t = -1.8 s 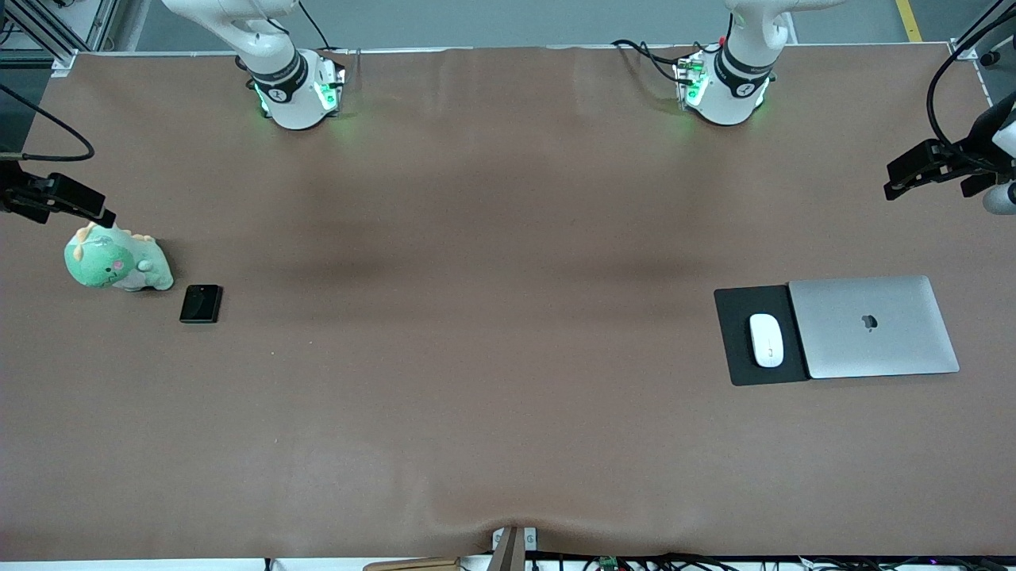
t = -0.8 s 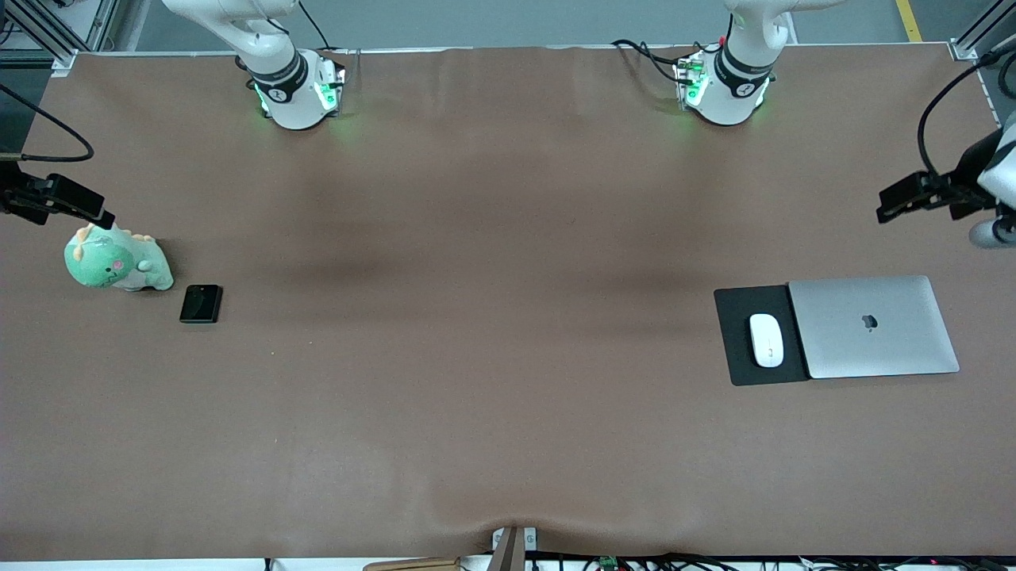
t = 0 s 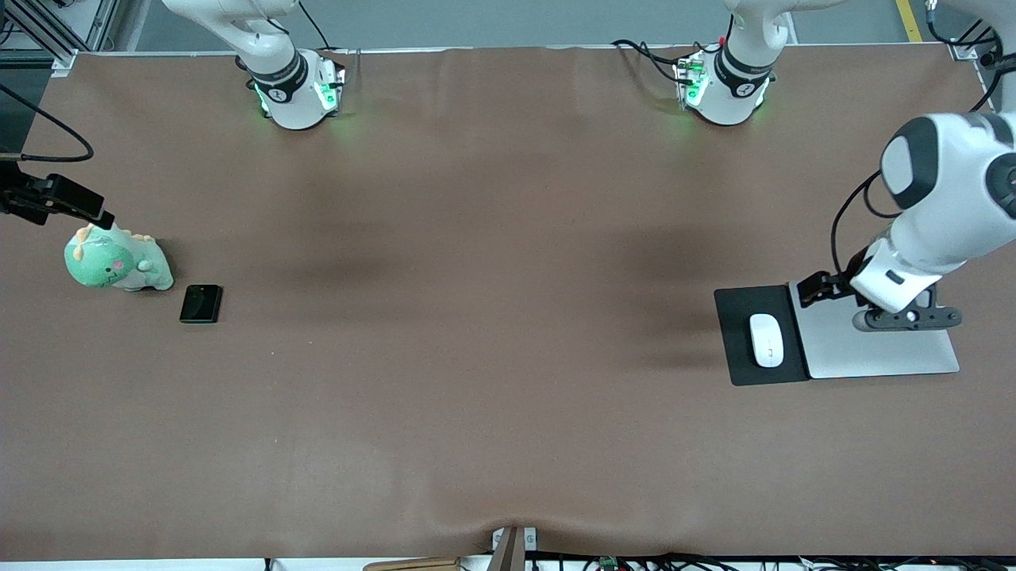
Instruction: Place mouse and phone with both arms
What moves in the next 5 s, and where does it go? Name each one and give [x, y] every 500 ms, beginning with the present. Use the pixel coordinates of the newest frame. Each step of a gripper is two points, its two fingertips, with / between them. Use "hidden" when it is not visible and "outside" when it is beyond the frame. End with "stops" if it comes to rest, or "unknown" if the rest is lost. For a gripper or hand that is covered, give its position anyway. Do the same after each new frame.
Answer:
robot's left gripper: [805, 303]/[857, 302] [774, 338]/[819, 336] [753, 349]/[795, 347] [752, 347]/[792, 346] [750, 347]/[785, 345] [752, 347]/[779, 346] [753, 347]/[780, 348] [687, 328]/[715, 329] [588, 302]/[615, 300] [529, 293]/[555, 293] [516, 285]/[544, 286]
robot's right gripper: [49, 219]/[109, 223] [49, 224]/[108, 229] [71, 252]/[124, 261] [110, 282]/[156, 289] [146, 301]/[188, 308] [162, 311]/[203, 314] [174, 312]/[214, 314] [176, 310]/[214, 309] [180, 308]/[218, 307] [185, 307]/[216, 307] [177, 311]/[211, 310]

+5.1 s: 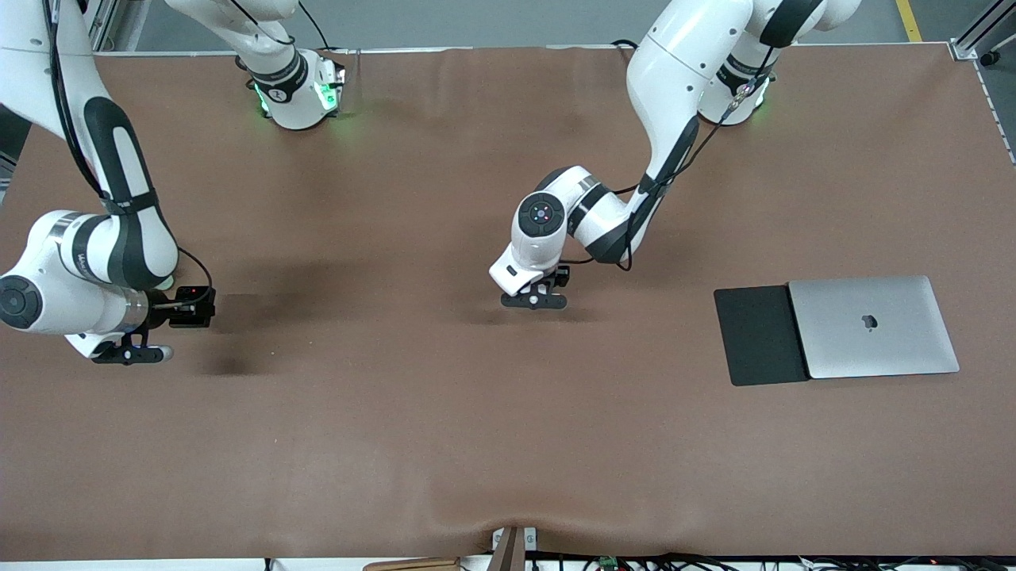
small black phone: [192, 306] [219, 308] [299, 306] [363, 302] [428, 298] [487, 293] [497, 289] stops
robot's left gripper: [514, 285]/[545, 286] [522, 302]/[566, 302] [618, 307]/[669, 297] [748, 278]/[806, 268] [823, 232]/[888, 224] [843, 210]/[910, 208] [841, 208]/[907, 207] [843, 201]/[909, 200] stops
robot's right gripper: [177, 311]/[212, 310] [203, 313]/[240, 312] [284, 309]/[319, 311] [368, 302]/[404, 299] [433, 307]/[467, 306] [472, 296]/[505, 296] [480, 292]/[518, 292] [451, 315]/[493, 318] [363, 331]/[406, 337] [272, 326]/[315, 334] [171, 293]/[218, 303]

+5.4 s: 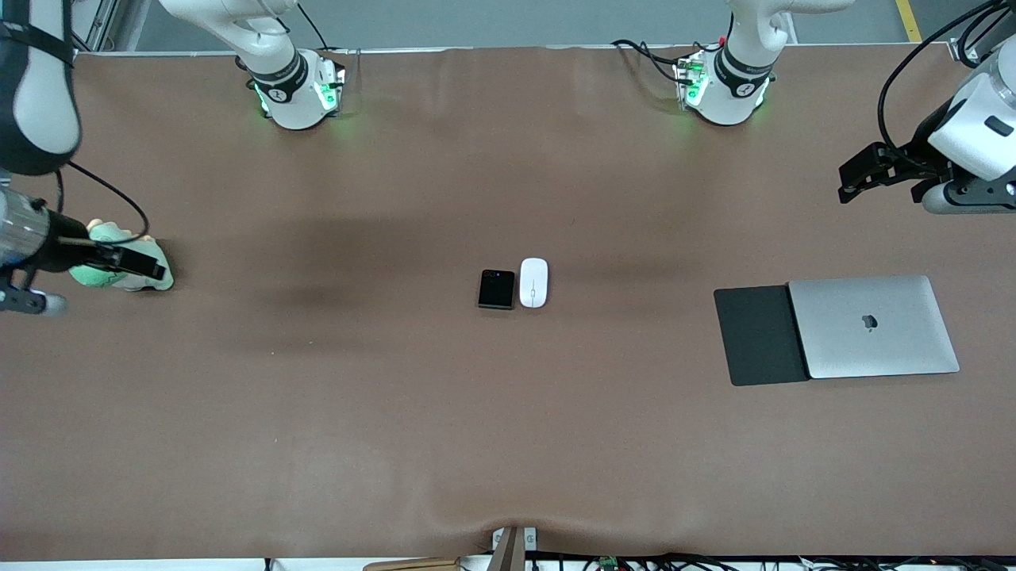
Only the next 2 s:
robot's right gripper: [113, 266]/[162, 274] [75, 241]/[126, 247] [56, 213]/[113, 218] [58, 203]/[117, 207] [49, 193]/[109, 196]

